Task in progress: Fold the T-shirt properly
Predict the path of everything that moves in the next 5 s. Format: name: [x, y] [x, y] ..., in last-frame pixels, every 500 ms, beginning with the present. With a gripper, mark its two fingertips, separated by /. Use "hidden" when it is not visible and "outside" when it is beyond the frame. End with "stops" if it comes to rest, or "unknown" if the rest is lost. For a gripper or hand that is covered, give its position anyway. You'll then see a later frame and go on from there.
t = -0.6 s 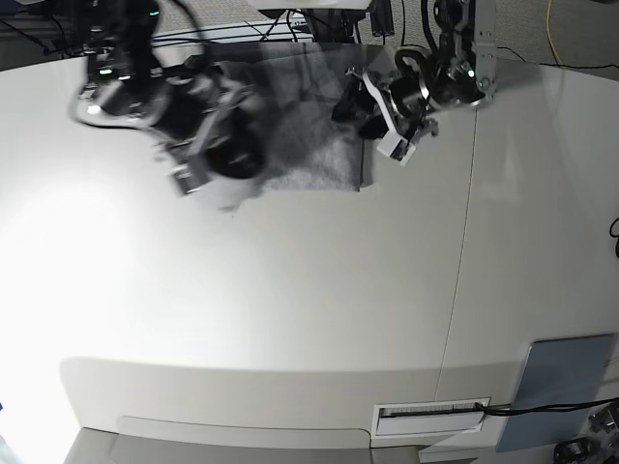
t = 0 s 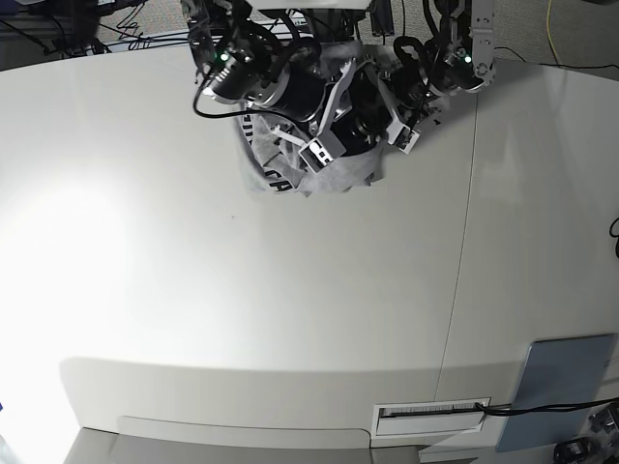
gray T-shirt with black lettering: [314, 121] [330, 120] [345, 119] [345, 119] [345, 119] [359, 117] [373, 115] [376, 115] [371, 123] [344, 157] [328, 168]
robot's left gripper: [373, 127]/[348, 113] [406, 130]/[381, 116] [482, 164]/[454, 155] [421, 175]/[394, 154] [376, 166]/[350, 147] [409, 115]/[404, 112] [474, 63]/[469, 60] [534, 97]/[510, 87] [415, 81]/[411, 78] [389, 146]/[386, 143] [407, 151]/[404, 148]
robot's right gripper: [399, 104]/[396, 108] [442, 53]/[436, 73] [314, 132]/[301, 150] [155, 155]/[139, 165] [155, 152]/[139, 162] [156, 154]/[140, 164] [157, 155]/[140, 165] [163, 155]/[147, 165] [200, 141]/[184, 153] [195, 160]/[179, 171] [227, 210]/[227, 210]

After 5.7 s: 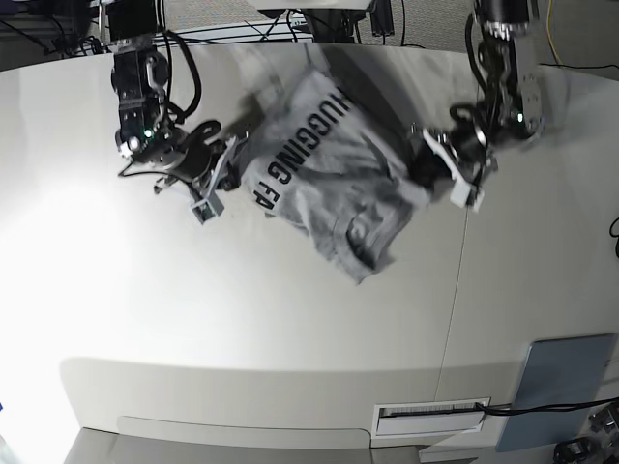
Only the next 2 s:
gray T-shirt with black lettering: [335, 175] [349, 174] [358, 174] stops
robot's left gripper: [429, 180]/[425, 179] [432, 222]/[428, 221] [463, 199]/[459, 198] [525, 74]/[521, 73] outside
robot's right gripper: [257, 167]/[257, 168] [298, 110]/[297, 110] [196, 118]/[195, 118] [128, 37]/[127, 37] outside

